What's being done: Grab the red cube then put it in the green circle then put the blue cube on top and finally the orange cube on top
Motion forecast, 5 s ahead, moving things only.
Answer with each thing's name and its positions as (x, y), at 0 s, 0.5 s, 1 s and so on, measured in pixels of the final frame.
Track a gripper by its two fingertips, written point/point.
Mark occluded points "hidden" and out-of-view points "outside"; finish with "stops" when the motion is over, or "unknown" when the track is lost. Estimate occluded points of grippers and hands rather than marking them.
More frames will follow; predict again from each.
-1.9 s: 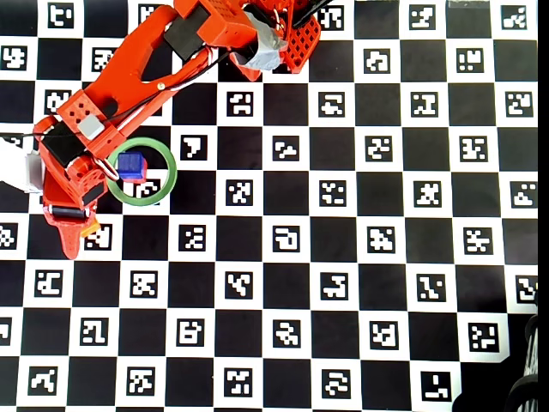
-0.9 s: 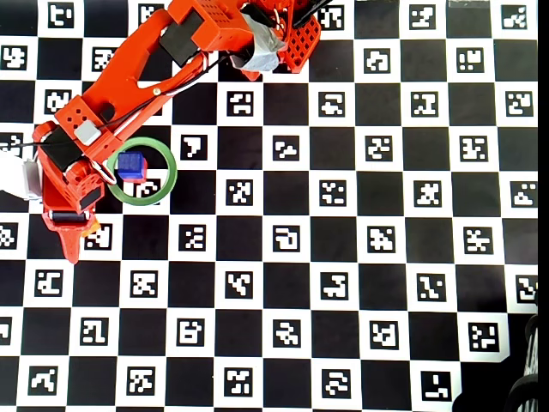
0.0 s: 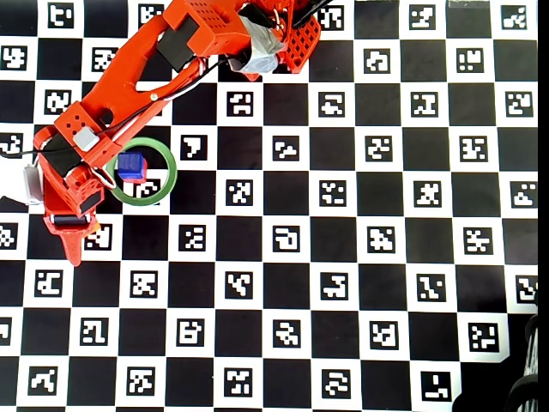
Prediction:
red robot gripper: (75, 265)/(80, 206) (83, 264)/(82, 206) (89, 264)/(84, 206) (95, 262)/(85, 205) (100, 263)/(87, 205) (103, 260)/(88, 205) (98, 246)/(88, 206) (103, 232)/(95, 202) (108, 228)/(98, 199) (104, 226)/(95, 197) (97, 224)/(90, 195)

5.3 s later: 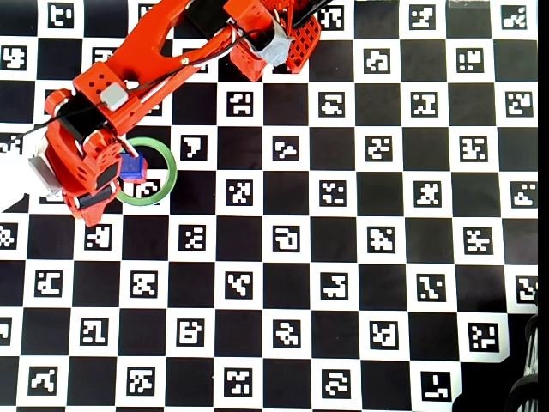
orange cube: hidden hidden (95, 160) (110, 153) (125, 154) (128, 159) (130, 160) hidden hidden hidden hidden
red robot gripper: (93, 222)/(88, 193) (92, 198)/(89, 167) (94, 179)/(96, 149) (106, 172)/(111, 142) (121, 173)/(125, 142) (125, 178)/(128, 147) (128, 179)/(129, 148) (133, 181)/(131, 149) stops

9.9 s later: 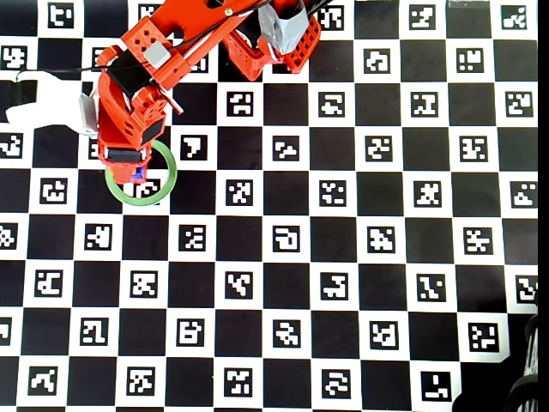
red robot gripper: (123, 180)/(124, 148) (125, 180)/(127, 148) (128, 187)/(129, 148) (131, 198)/(130, 148) (133, 198)/(134, 143) (132, 184)/(139, 127) (163, 164)/(172, 125) (201, 148)/(209, 130) (234, 157)/(235, 145) (267, 166)/(261, 160) (281, 160)/(274, 158)

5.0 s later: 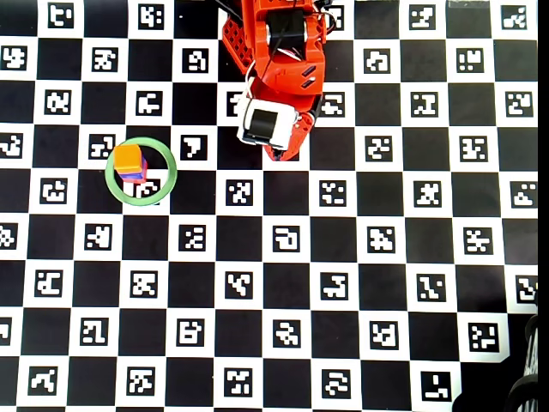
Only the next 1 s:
red robot gripper: (281, 160)/(274, 158) (282, 150)/(280, 148) (281, 150)/(279, 148)

